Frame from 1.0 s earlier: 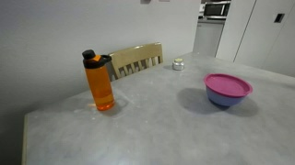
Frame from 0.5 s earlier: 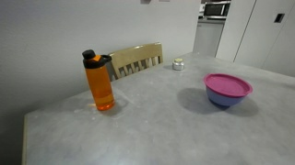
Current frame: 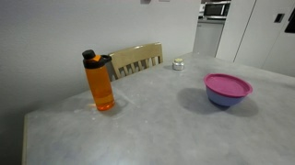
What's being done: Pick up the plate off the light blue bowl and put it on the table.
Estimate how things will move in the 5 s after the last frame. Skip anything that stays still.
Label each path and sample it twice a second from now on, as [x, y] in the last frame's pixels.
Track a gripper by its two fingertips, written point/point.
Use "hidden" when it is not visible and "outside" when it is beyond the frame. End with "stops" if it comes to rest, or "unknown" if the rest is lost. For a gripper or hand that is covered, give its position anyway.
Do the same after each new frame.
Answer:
pink plate: [228, 85] [228, 85] [228, 85] [228, 85] [228, 85] [228, 85] [228, 85] [226, 84] [225, 83] [229, 83] [230, 75]
light blue bowl: [226, 92] [226, 92] [226, 92] [226, 92] [226, 92] [226, 92] [226, 92] [227, 91] [229, 91] [234, 93] [237, 95]
gripper: [293, 19]/[292, 29] [271, 49]/[259, 58] [251, 61]/[235, 65] [246, 66]/[223, 70] [225, 77]/[201, 77] [217, 76]/[195, 76] [216, 81]/[194, 80] [211, 85]/[196, 84] [205, 85]/[201, 85] [206, 84]/[204, 84] [207, 74]/[204, 74]

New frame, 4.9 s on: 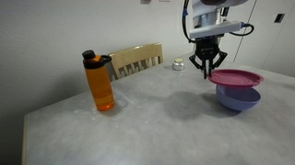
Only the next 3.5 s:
pink plate: [235, 78] [216, 66] [194, 72] [181, 81] [177, 88] [175, 89] [173, 92] [172, 94]
gripper: [209, 78]/[206, 78] [191, 65]/[188, 65] [167, 67]/[164, 68] [164, 85]/[162, 86] [161, 90]/[159, 91] [161, 90]/[158, 91] [166, 88]/[156, 93] [181, 69]/[164, 77]

